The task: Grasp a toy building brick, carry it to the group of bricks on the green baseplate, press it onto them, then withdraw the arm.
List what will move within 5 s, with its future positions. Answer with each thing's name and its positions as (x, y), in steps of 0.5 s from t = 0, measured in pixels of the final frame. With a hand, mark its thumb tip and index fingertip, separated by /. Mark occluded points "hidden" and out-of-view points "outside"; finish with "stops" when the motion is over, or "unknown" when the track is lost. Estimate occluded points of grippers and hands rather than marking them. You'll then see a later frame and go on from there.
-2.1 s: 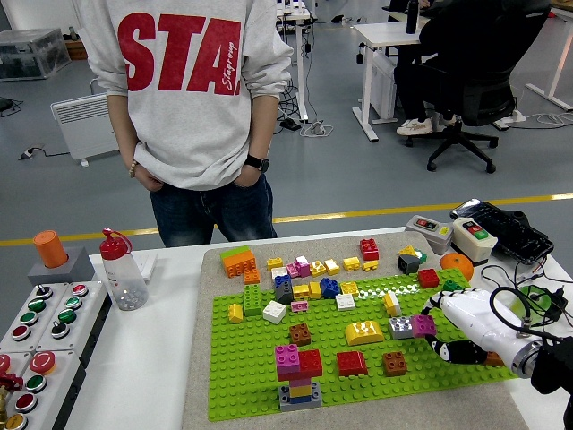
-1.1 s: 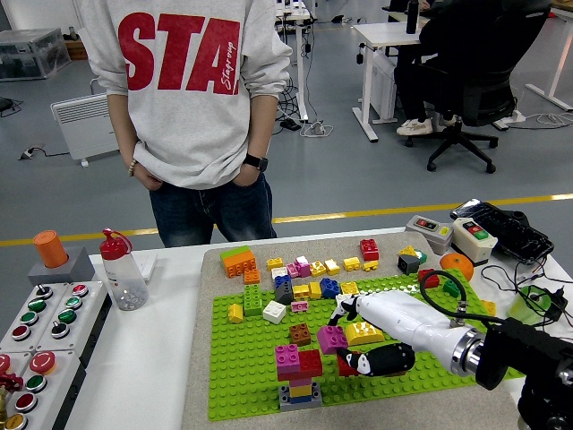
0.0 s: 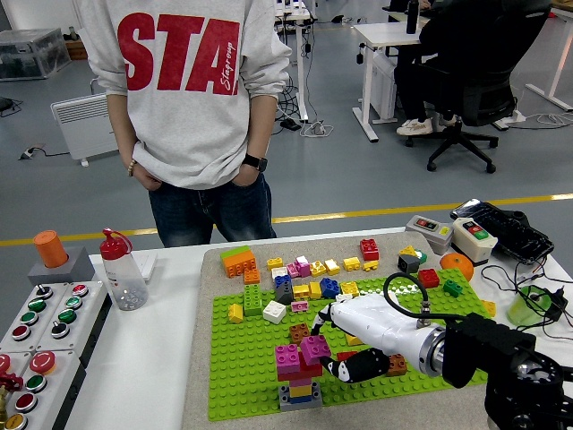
magenta square toy brick: (315, 349) (313, 354) (308, 354) (307, 356) (306, 353) (305, 351) (305, 356) stops
white and black robot hand: (321, 360)/(312, 337) (321, 365)/(312, 340) (314, 365)/(304, 340) (313, 367)/(304, 343) (310, 363)/(302, 339) (311, 361)/(302, 337) (309, 365)/(303, 342) stops
human hand with bead bracelet on the left: (159, 183)/(160, 194) (160, 183)/(161, 194) (161, 183)/(162, 194) (160, 183)/(161, 194) (150, 168)/(158, 180) (195, 202)/(199, 219) (243, 260)/(227, 287) (241, 262)/(231, 295) stops
human hand with wristwatch on the right: (233, 180)/(230, 192) (234, 180)/(231, 192) (234, 180)/(231, 192) (234, 180)/(231, 192) (247, 167)/(243, 187) (311, 228)/(328, 242) (332, 255)/(364, 276) (331, 262)/(363, 281) stops

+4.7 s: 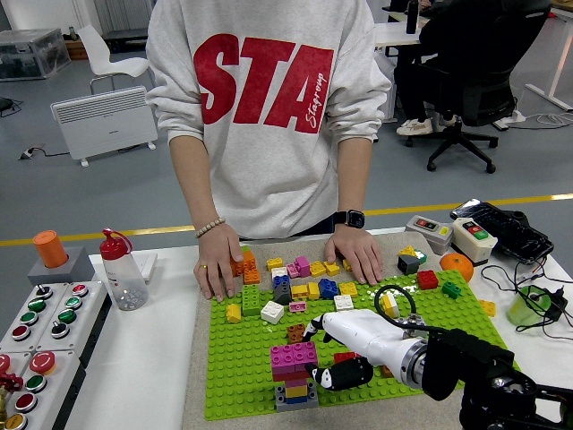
white and black robot hand: (308, 366)/(304, 341) (308, 367)/(304, 341) (307, 368)/(304, 341) (307, 370)/(303, 343) (307, 371)/(303, 343) (307, 371)/(302, 338) (307, 376)/(295, 321) (311, 375)/(302, 309) (335, 356)/(334, 279) (391, 321)/(393, 256) (434, 301)/(436, 257)
human hand with bead bracelet on the left: (240, 260)/(231, 296) (239, 261)/(231, 296) (240, 261)/(230, 296) (206, 202)/(210, 232) (172, 143)/(191, 169) (181, 164)/(198, 189) (215, 234)/(219, 265) (212, 246)/(204, 270) (187, 228)/(180, 235) (174, 199)/(163, 205) outside
human hand with wristwatch on the right: (329, 261)/(363, 282) (330, 262)/(363, 282) (331, 262)/(363, 282) (332, 262)/(363, 282) (332, 262)/(363, 282) (332, 262)/(363, 282) (332, 262)/(363, 282) (330, 255)/(360, 279) (329, 231)/(359, 264) (284, 198)/(307, 231) (181, 178)/(184, 203)

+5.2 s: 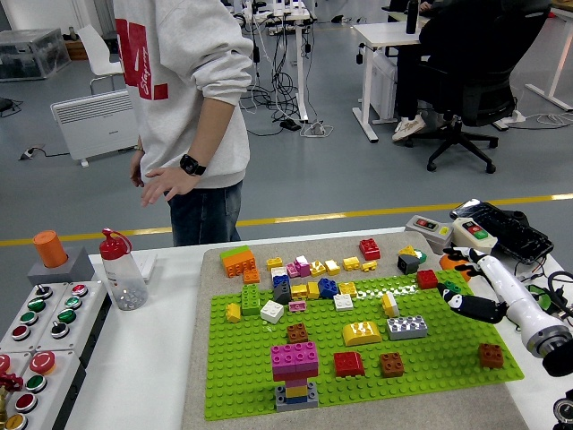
white and black robot hand: (439, 286)/(443, 250) (503, 271)/(492, 246) (538, 292)/(517, 254) (538, 304)/(520, 268) (550, 305)/(532, 269) (550, 303)/(534, 265) (544, 310)/(526, 274) (541, 318)/(523, 279) (539, 323)/(520, 284) (537, 327)/(518, 288) (538, 329)/(519, 289)
human hand with bead bracelet on the left: (143, 185)/(138, 186) outside outside (61, 173)/(53, 177) (3, 190)/(0, 195) outside outside outside outside outside outside
human hand with wristwatch on the right: (147, 175)/(142, 199) (94, 199)/(90, 222) (82, 197)/(87, 218) (123, 180)/(136, 193) (81, 183)/(88, 196) outside outside outside outside outside outside

